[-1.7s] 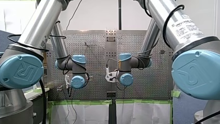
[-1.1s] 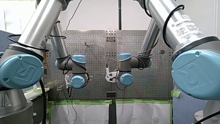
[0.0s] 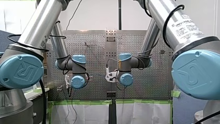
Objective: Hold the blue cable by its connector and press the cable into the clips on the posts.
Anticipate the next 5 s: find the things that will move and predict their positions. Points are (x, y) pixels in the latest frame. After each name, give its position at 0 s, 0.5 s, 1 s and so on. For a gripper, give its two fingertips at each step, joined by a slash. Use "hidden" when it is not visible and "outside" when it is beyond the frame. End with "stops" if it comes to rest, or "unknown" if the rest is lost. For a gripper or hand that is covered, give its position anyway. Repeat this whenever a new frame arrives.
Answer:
left gripper: (85, 76)/(87, 76) (85, 76)/(87, 76) (85, 76)/(87, 76) (85, 76)/(87, 76) (85, 76)/(87, 76) (84, 77)/(86, 77) (83, 78)/(85, 78) (79, 83)/(81, 83) (75, 86)/(77, 86) (74, 85)/(76, 85) (74, 81)/(76, 82)
right gripper: (121, 77)/(122, 77) (121, 77)/(122, 77) (121, 77)/(122, 77) (121, 77)/(122, 77) (121, 77)/(122, 77) (121, 77)/(122, 77) (120, 78)/(122, 78) (120, 79)/(122, 79) (120, 80)/(122, 80) (120, 78)/(122, 78) (119, 71)/(121, 71)

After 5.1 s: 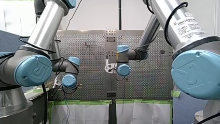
blue cable: (73, 95) (73, 90) (73, 86) (72, 82) (72, 78) (71, 75) (73, 74) (73, 76) (72, 79) stops
left gripper: (74, 80)/(76, 81) (74, 74)/(76, 75) (78, 65)/(80, 66) (79, 54)/(81, 54) (81, 42)/(83, 43) (82, 32)/(84, 32) (81, 30)/(83, 30) (81, 36)/(83, 36) (81, 42)/(83, 42) (81, 44)/(84, 44) (81, 45)/(83, 45)
right gripper: (119, 69)/(121, 69) (118, 58)/(120, 58) (116, 53)/(118, 53) (114, 51)/(116, 51) (112, 49)/(113, 49) (110, 47)/(112, 47) (110, 45)/(112, 45) (110, 44)/(112, 44) (111, 45)/(113, 45) stops

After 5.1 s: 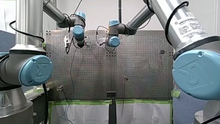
left gripper: (81, 46)/(83, 46) (78, 46)/(81, 46) (76, 48)/(78, 49) (79, 48)/(81, 49) (80, 48)/(82, 48) (80, 47)/(82, 47) (80, 47)/(82, 47) (80, 46)/(82, 46) stops

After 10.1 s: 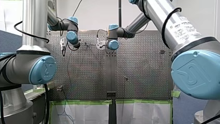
blue cable: (70, 78) (70, 78) (73, 78) (73, 78) (74, 77) (74, 77) (75, 78) (75, 79) (76, 80) (77, 80) (78, 81)
left gripper: (78, 47)/(80, 47) (79, 47)/(81, 47) (80, 46)/(82, 46) (81, 46)/(83, 46) (80, 46)/(82, 46) (80, 46)/(82, 46) (79, 47)/(81, 47) (79, 49)/(82, 49) (79, 48)/(83, 48) (80, 47)/(84, 46) (82, 46)/(86, 45)

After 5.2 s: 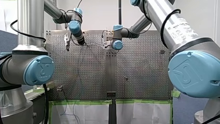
left gripper: (82, 45)/(86, 44) (83, 43)/(87, 42) (84, 43)/(88, 42) (85, 43)/(89, 42) (88, 42)/(90, 42) (89, 44)/(91, 43) (89, 45)/(91, 44) (90, 45)/(92, 45) (91, 45)/(94, 44) stops

